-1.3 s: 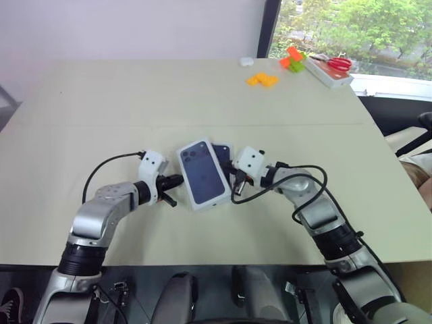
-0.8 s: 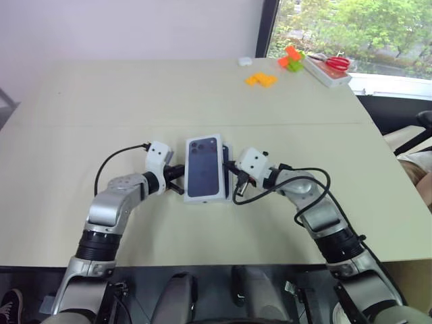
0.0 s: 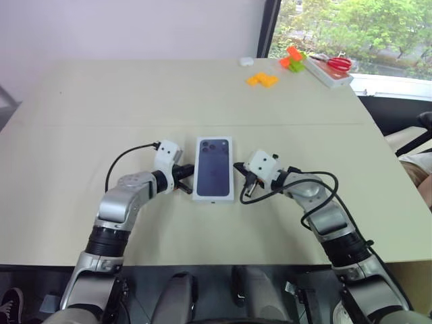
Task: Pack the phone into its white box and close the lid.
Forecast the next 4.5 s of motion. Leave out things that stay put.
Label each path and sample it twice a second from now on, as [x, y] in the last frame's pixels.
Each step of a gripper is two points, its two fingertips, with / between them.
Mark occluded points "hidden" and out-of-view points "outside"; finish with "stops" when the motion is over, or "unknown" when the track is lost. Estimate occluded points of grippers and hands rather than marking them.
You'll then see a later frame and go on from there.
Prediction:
left gripper: [196, 169]/[195, 167] [196, 168]/[196, 166] [197, 167]/[196, 165] [190, 156]/[190, 155] [198, 149]/[198, 147] [203, 158]/[202, 156] [199, 176]/[199, 174] [196, 180]/[194, 178] [191, 170]/[185, 166] [185, 160]/[176, 155]
right gripper: [233, 165]/[234, 163] [233, 164]/[234, 162] [234, 162]/[235, 160] [240, 140]/[241, 138] [234, 143]/[235, 141] [227, 163]/[228, 161] [227, 177]/[229, 176] [229, 179]/[231, 177] [232, 171]/[235, 167] [236, 163]/[239, 158]

